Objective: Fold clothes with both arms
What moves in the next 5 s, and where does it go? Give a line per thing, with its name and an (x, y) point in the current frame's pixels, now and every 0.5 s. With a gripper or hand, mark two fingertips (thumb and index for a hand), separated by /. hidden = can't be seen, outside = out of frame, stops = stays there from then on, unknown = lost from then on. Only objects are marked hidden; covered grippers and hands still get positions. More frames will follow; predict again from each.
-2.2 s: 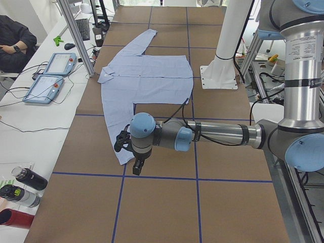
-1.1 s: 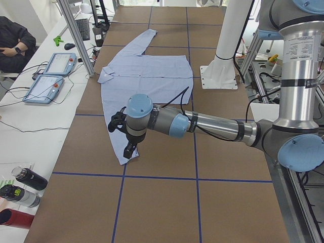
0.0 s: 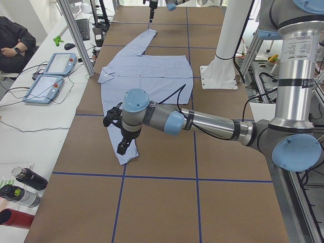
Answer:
hand on the left: (12, 50)/(16, 54) (12, 50)/(16, 54) (12, 50)/(16, 54) (12, 49)/(16, 53) (13, 49)/(17, 53) (18, 41)/(23, 45) (24, 32)/(29, 35) (26, 28)/(32, 31) (25, 30)/(31, 34) (23, 33)/(30, 37) (23, 34)/(29, 38)
hand on the right: (5, 49)/(2, 51) (5, 49)/(2, 51) (5, 49)/(2, 51) (5, 49)/(2, 51) (5, 49)/(2, 51) (10, 46)/(7, 49) (16, 43)/(13, 46) (20, 40)/(17, 42) (22, 37)/(18, 38) (24, 34)/(19, 33) (21, 35)/(16, 35)
robot's right gripper: (151, 22)/(151, 19) (153, 29)/(153, 26) (155, 31)/(155, 28) (155, 32)/(155, 29) (155, 32)/(155, 30) (156, 32)/(156, 31) (156, 32)/(156, 32) (152, 31)/(152, 31) (142, 31)/(142, 31) (133, 42)/(133, 42) (126, 57)/(126, 57)

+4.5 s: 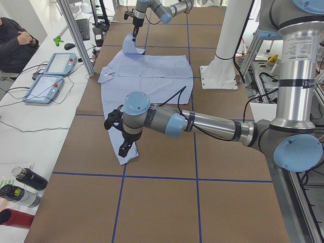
hand on the left: (23, 33)/(30, 37) (23, 34)/(29, 38) (22, 36)/(28, 39) (21, 37)/(26, 40) (22, 37)/(20, 44) (28, 37)/(28, 44) (34, 38)/(37, 44) (39, 39)/(44, 44) (32, 41)/(37, 46) (28, 42)/(32, 48) outside
hand on the right: (24, 33)/(19, 32) (20, 35)/(16, 35) (17, 36)/(13, 38) (14, 38)/(10, 40) (10, 34)/(5, 35) (14, 33)/(9, 33) (19, 32)/(14, 32) (23, 32)/(19, 31) (23, 33)/(19, 30) (22, 34)/(20, 30) outside
robot's left gripper: (125, 154)/(134, 139) (125, 155)/(134, 139) (125, 155)/(134, 139) (125, 155)/(134, 140) (125, 151)/(134, 135) (121, 144)/(131, 129) (122, 152)/(129, 136) (124, 156)/(130, 141) (126, 160)/(130, 145) (129, 158)/(133, 144) (132, 158)/(136, 144)
robot's right gripper: (132, 43)/(132, 43) (126, 57)/(126, 57) (132, 70)/(132, 70) (132, 77)/(133, 74) (129, 72)/(132, 64) (129, 51)/(131, 44) (139, 33)/(138, 26) (144, 24)/(142, 18) stops

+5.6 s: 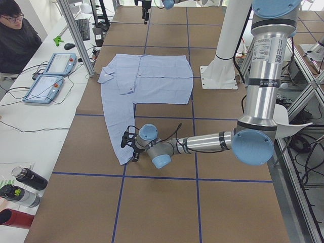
light blue shirt: (141, 89) (141, 89) (141, 89) (141, 88) (142, 86) (143, 84) (145, 82) (146, 81) stops
robot's left gripper: (133, 159)/(137, 146) (134, 156)/(136, 149) (135, 151)/(135, 151) (137, 144)/(137, 144) (131, 127)/(132, 127) (127, 96)/(127, 96) (130, 75)/(130, 75) (136, 60)/(136, 59) (147, 56)/(147, 55) (150, 55)/(150, 54) (155, 53)/(154, 45)

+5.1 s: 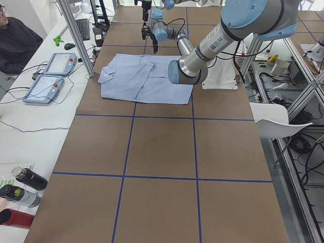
robot's left gripper: (155, 53)/(155, 45) (162, 64)/(163, 54) (170, 74)/(171, 64) (181, 89)/(181, 79) (185, 102)/(185, 92) (185, 103)/(185, 95) (184, 104)/(184, 99) stops
robot's right gripper: (145, 26)/(144, 21) (153, 33)/(154, 29) (170, 43)/(170, 38) (180, 49)/(180, 44) stops

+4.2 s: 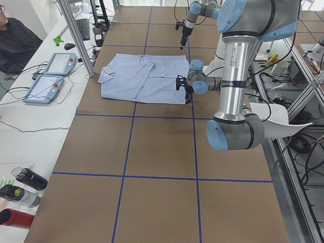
robot's left gripper: (186, 104)/(186, 99) (186, 104)/(186, 100) (186, 105)/(186, 100) (186, 103)/(186, 100) (185, 100)/(185, 100) (185, 99)/(185, 99) (185, 97)/(185, 97) (185, 96)/(185, 96) (185, 95)/(185, 94) stops
robot's right gripper: (181, 49)/(181, 44) (181, 49)/(181, 44) (181, 49)/(181, 44) (181, 49)/(181, 44) (182, 50)/(182, 44) (183, 52)/(183, 47) (184, 55)/(185, 51) (185, 56)/(185, 54) stops

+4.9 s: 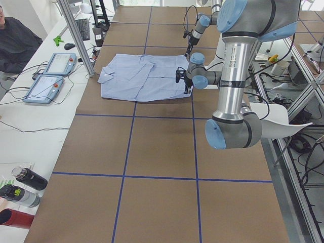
light blue shirt: (147, 78) (153, 78) (160, 78) (161, 79) (157, 79) (155, 79) (154, 79) stops
robot's left gripper: (185, 93)/(185, 93) (193, 78)/(193, 78) (205, 60)/(205, 60) (179, 75)/(179, 74) (160, 79)/(160, 78) (151, 82)/(151, 82) (142, 89)/(142, 88) (136, 90)/(136, 90) (135, 87)/(135, 87) (136, 87)/(136, 87) (136, 94)/(136, 94)
robot's right gripper: (185, 56)/(185, 56) (188, 46)/(188, 46) (194, 31)/(194, 31) (177, 40)/(177, 40) (160, 37)/(160, 37) (152, 38)/(152, 38) (143, 45)/(143, 45) (137, 45)/(137, 45) (133, 41)/(133, 41) (134, 43)/(134, 43) (139, 49)/(139, 48)

